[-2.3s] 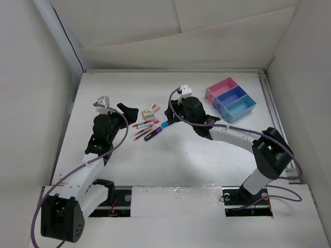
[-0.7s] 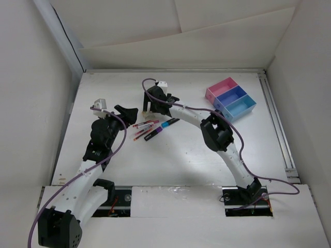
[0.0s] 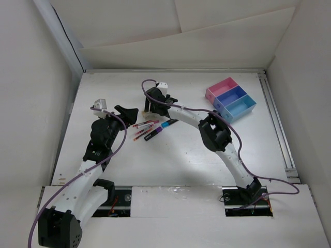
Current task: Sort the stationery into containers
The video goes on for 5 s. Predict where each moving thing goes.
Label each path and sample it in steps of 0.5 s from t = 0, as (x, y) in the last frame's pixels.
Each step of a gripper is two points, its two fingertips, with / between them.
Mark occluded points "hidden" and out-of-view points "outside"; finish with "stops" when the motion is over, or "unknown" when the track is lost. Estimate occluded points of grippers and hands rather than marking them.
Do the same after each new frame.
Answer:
left gripper: (116, 106)/(138, 110) (116, 106)/(138, 110) (116, 106)/(139, 110) (118, 106)/(140, 111) (118, 106)/(141, 111) (118, 106)/(141, 111) (118, 106)/(140, 111) (111, 108)/(132, 110) (105, 110)/(126, 110) stops
right gripper: (146, 111)/(152, 112) (149, 109)/(154, 111) (165, 98)/(168, 100) (201, 86)/(204, 89) (216, 87)/(219, 90) (216, 87)/(221, 91) (189, 96)/(195, 100) (160, 113)/(168, 114) (143, 124)/(152, 122) (144, 121)/(150, 120) (151, 109)/(155, 109)

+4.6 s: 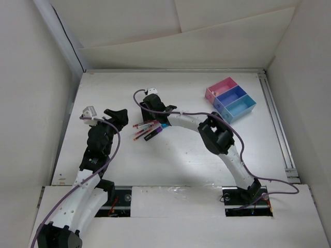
small yellow eraser: hidden (144, 113) (144, 113) (144, 113) (144, 113) (144, 113) hidden hidden (167, 84) hidden hidden
left gripper: (104, 111)/(126, 110) (107, 110)/(128, 111) (108, 109)/(130, 111) (110, 109)/(131, 111) (110, 109)/(132, 111) (107, 110)/(129, 110) (105, 111)/(127, 110) (98, 117)/(121, 111) (103, 116)/(125, 114) (111, 112)/(133, 115) (111, 112)/(134, 114)
right gripper: (144, 121)/(149, 120) (152, 106)/(157, 106) (185, 95)/(190, 97) (214, 84)/(220, 88) (212, 85)/(219, 89) (158, 114)/(164, 114) (143, 121)/(149, 120) (144, 119)/(148, 118) (157, 99)/(160, 102) (210, 78)/(213, 81) (220, 82)/(225, 86)

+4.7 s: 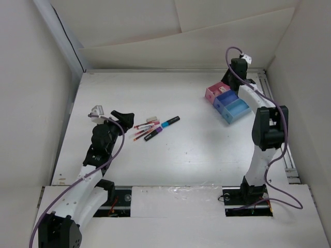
grey-beige eraser: (152, 119) (152, 119) (152, 119) (152, 119) (152, 119) (152, 119) hidden hidden hidden (219, 91) (219, 91)
left gripper: (111, 112)/(134, 114) (111, 112)/(134, 114) (111, 112)/(133, 114) (110, 112)/(133, 114) (107, 112)/(130, 112) (102, 115)/(125, 112) (101, 115)/(124, 112) (105, 114)/(127, 112) (109, 112)/(132, 114) stops
right gripper: (221, 81)/(225, 84) (220, 83)/(224, 87) (211, 90)/(217, 94) (160, 118)/(166, 118) (149, 124)/(156, 122) (147, 123)/(154, 122) (148, 121)/(153, 121) (169, 102)/(174, 103) (211, 73)/(217, 77) (209, 87)/(216, 90) (192, 103)/(200, 105)

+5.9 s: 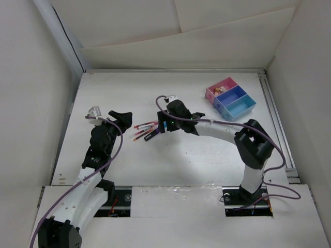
purple-capped black highlighter: (153, 134) hidden hidden hidden hidden hidden (231, 100) (229, 101) hidden (228, 101) (228, 101)
right gripper: (161, 133)/(170, 131) (158, 136)/(165, 136) (154, 138)/(160, 140) (156, 139)/(161, 142) (167, 134)/(172, 136) (214, 94)/(217, 97) (228, 95)/(232, 98) (229, 89)/(236, 97) (208, 100)/(214, 106) (175, 119)/(182, 120) (170, 124)/(179, 123)

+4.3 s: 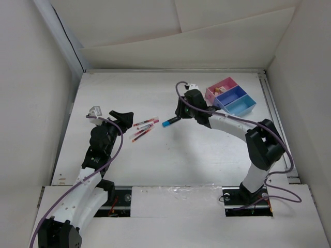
right gripper: (177, 115)/(184, 118) (171, 124)/(180, 123) (169, 123)/(177, 121) (166, 124)/(174, 121) (163, 125)/(171, 121) (164, 126)/(170, 121) (164, 124)/(170, 119) (164, 123)/(170, 118) (163, 123)/(169, 117) (167, 122)/(174, 118) (170, 122)/(175, 122)

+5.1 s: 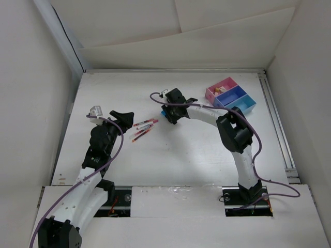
blue-capped black highlighter: (170, 115) (187, 94) (235, 91) (238, 88) (235, 93) (231, 98) (229, 100) stops
left gripper: (110, 112)/(133, 113) (111, 112)/(134, 113) (112, 111)/(136, 113) (113, 111)/(137, 114) (113, 111)/(136, 114) (113, 111)/(136, 114) (113, 112)/(135, 115) (111, 115)/(133, 118) (121, 127)/(134, 131) (126, 131)/(136, 134) (131, 134)/(138, 138)
right gripper: (170, 122)/(175, 123) (183, 104)/(186, 108) (224, 95)/(226, 99) (229, 91)/(230, 96) (229, 91)/(231, 98) (229, 92)/(232, 100) (214, 91)/(219, 100) (163, 107)/(175, 115) (167, 110)/(177, 121) (171, 111)/(180, 122) (174, 112)/(183, 123)

